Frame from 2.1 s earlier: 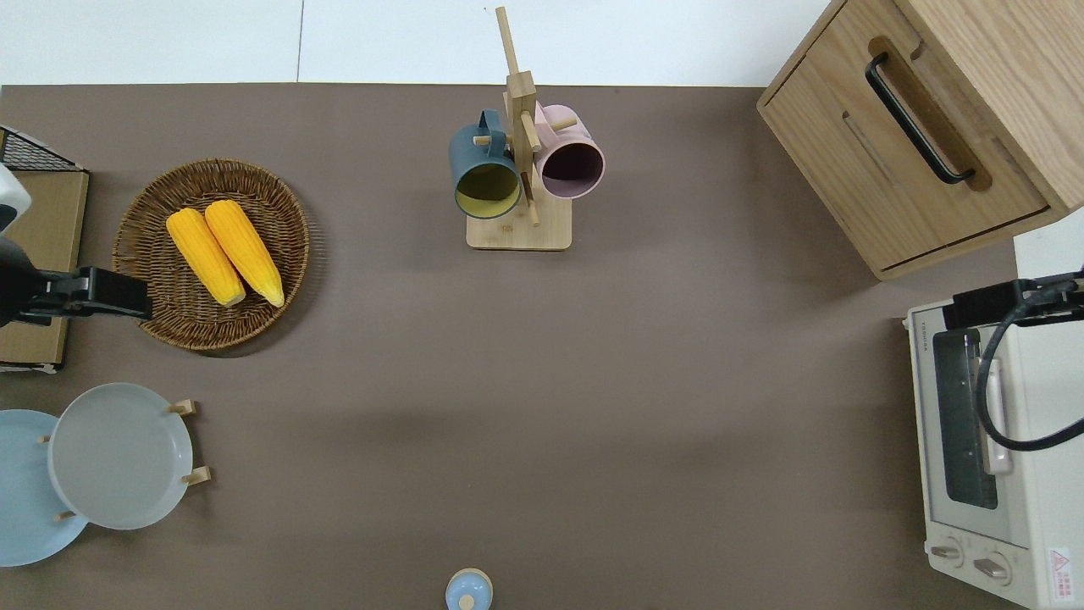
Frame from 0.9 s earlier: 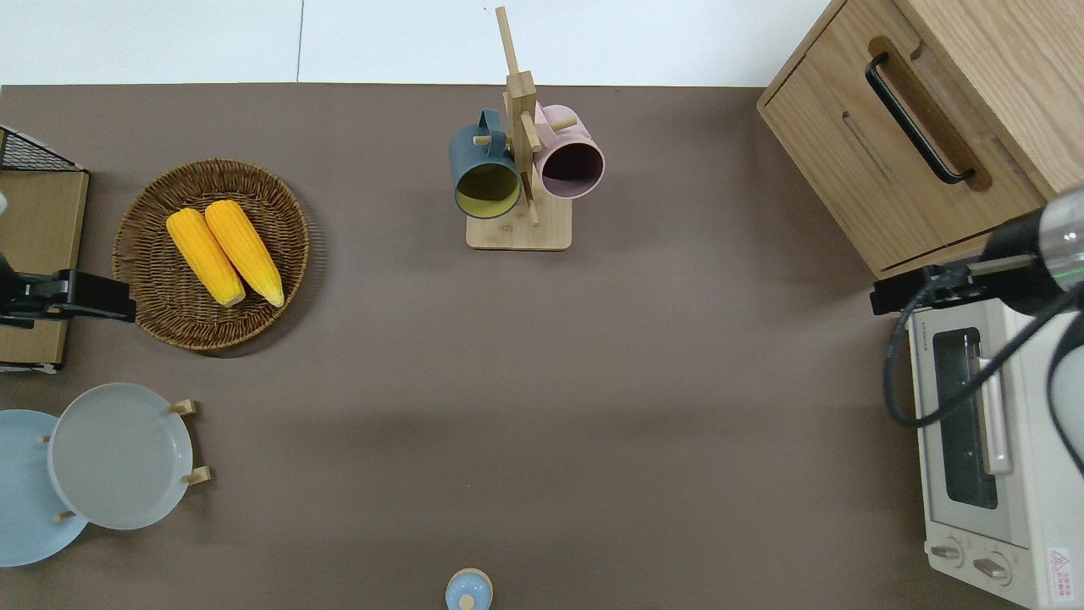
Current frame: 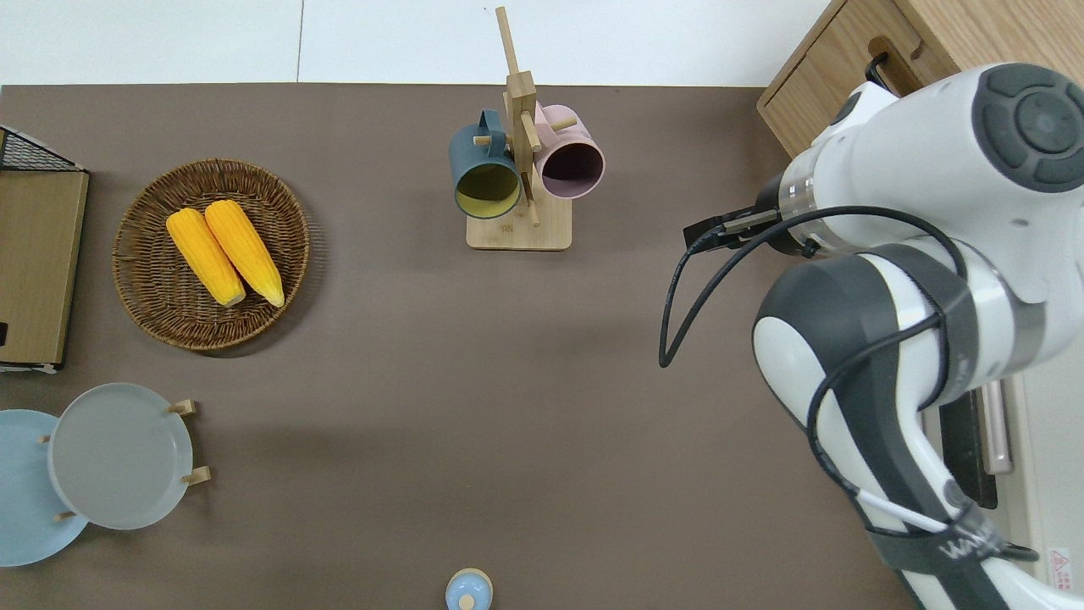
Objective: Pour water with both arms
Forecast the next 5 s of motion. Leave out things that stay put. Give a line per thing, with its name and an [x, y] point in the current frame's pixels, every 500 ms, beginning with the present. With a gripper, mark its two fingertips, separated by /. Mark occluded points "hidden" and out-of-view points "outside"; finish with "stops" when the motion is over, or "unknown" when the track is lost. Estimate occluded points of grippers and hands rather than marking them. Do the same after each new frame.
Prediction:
pink mug: [567, 152] [567, 152] [567, 151] [567, 145] [569, 137] [569, 130] [581, 125] [608, 115] [642, 114] [677, 114] [711, 165]
right gripper: [732, 227]/[740, 247] [643, 192]/[651, 212] [585, 168]/[599, 186] [572, 157]/[588, 171] [575, 151]/[587, 164] [576, 146]/[588, 159] [590, 141]/[602, 154] [620, 131]/[632, 145] [656, 129]/[668, 143] [692, 127]/[704, 141] [729, 179]/[741, 190]

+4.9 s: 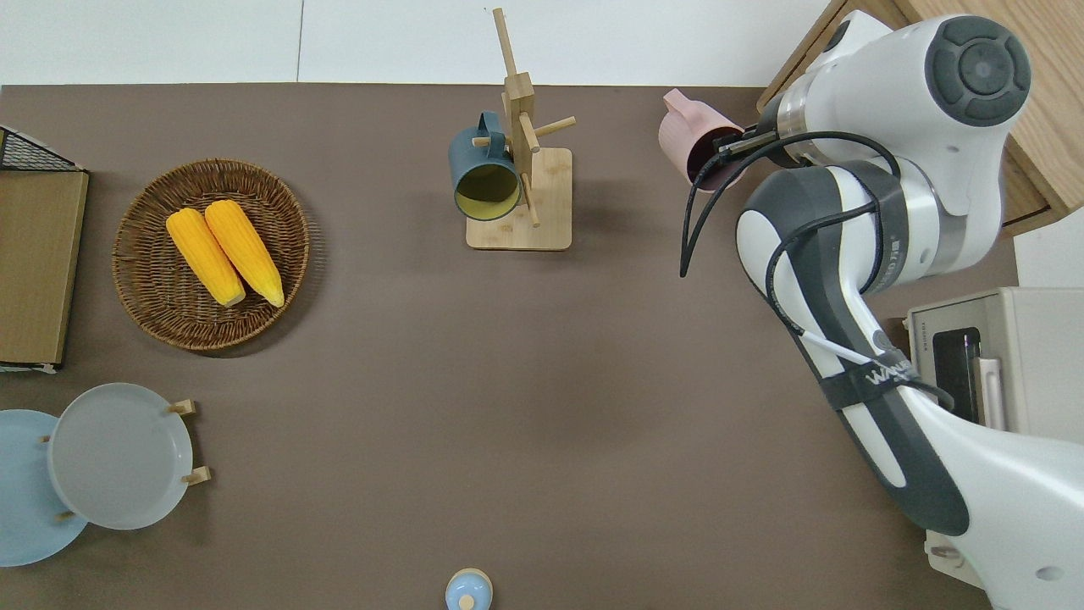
pink mug: [701, 142] [737, 228] [737, 291] [626, 319] [514, 346] [436, 364] [423, 364] [411, 364] stops
clear bottle with silver top: hidden hidden hidden hidden hidden [112, 396] [167, 415] [222, 434] [272, 450] [315, 462] [360, 477]
left gripper: outside outside outside outside outside [98, 415]/[113, 371] [157, 435]/[172, 391] [217, 454]/[231, 411] [269, 469]/[282, 428] [313, 479]/[326, 438] [356, 489]/[381, 456]
right gripper: [718, 156]/[730, 168] [757, 239]/[769, 249] [757, 298]/[771, 305] [643, 323]/[658, 327] [530, 348]/[544, 349] [450, 365]/[465, 365] [438, 366]/[453, 366] [426, 367]/[441, 367] [411, 361]/[436, 365] [522, 304]/[546, 323] [783, 257]/[800, 280]

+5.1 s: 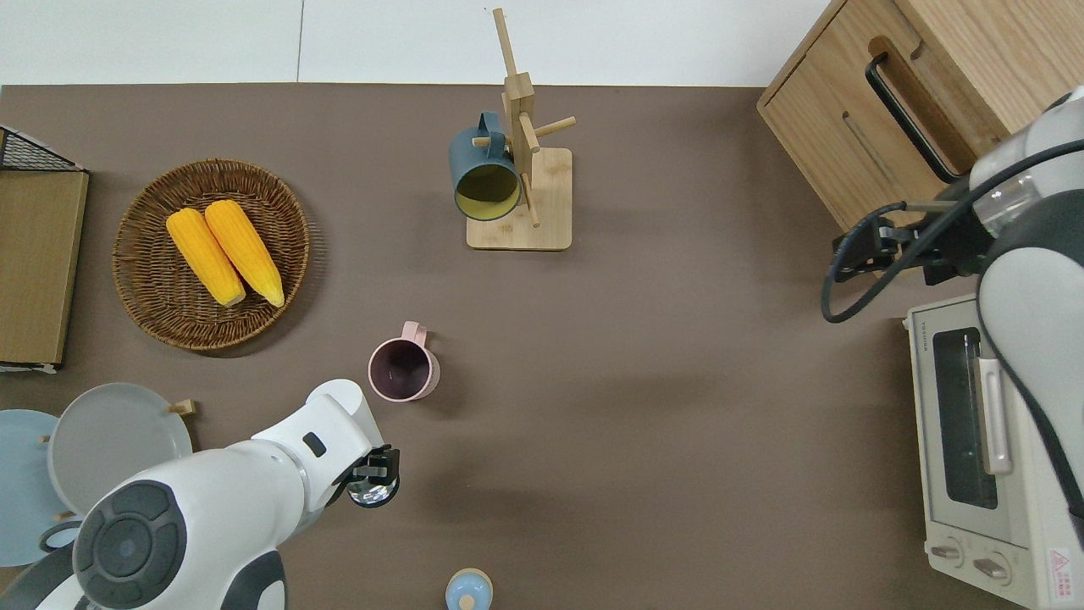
clear bottle with silver top: [373, 481] [383, 476] [379, 463] [375, 457] [374, 457] [372, 463] [375, 466] [345, 448] [270, 409] [155, 333] [69, 273]
left gripper: [368, 491]/[396, 461] [369, 474]/[409, 459] [361, 451]/[405, 449] [357, 445]/[403, 445] [355, 444]/[401, 444] [353, 450]/[399, 451] [357, 459]/[401, 454] [329, 452]/[366, 433] [259, 421]/[284, 386] [139, 349]/[157, 305] [47, 290]/[63, 242]
right gripper: [859, 246]/[874, 269] [930, 281]/[937, 303] [956, 319]/[959, 341] [959, 319]/[962, 341] [960, 308]/[962, 330] [945, 307]/[948, 329] stops

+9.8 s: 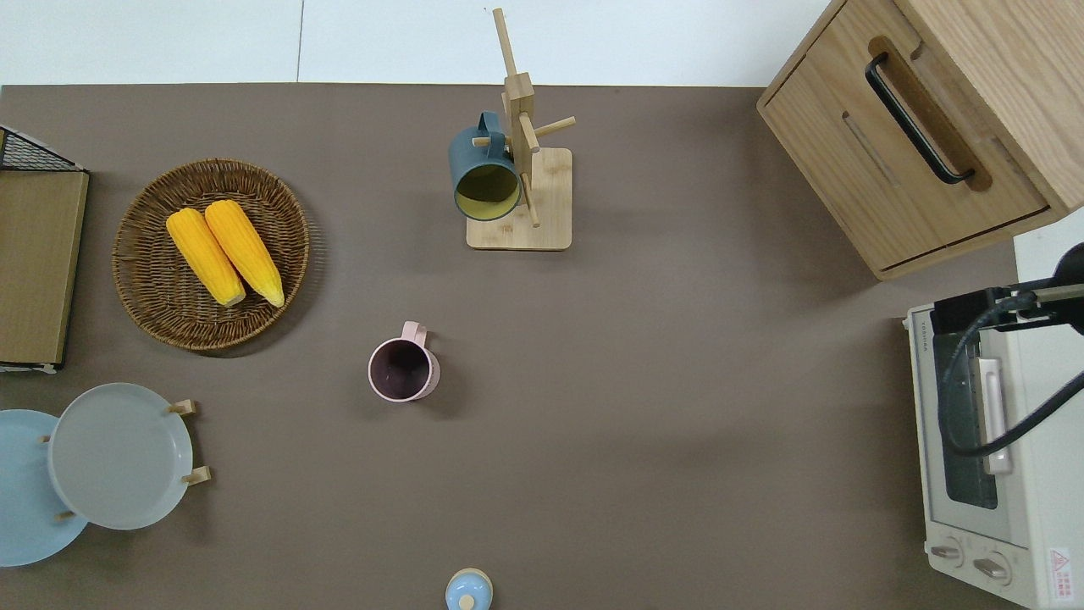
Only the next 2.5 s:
left gripper: outside outside outside outside [47, 327]/[41, 308] [120, 340]/[117, 321]

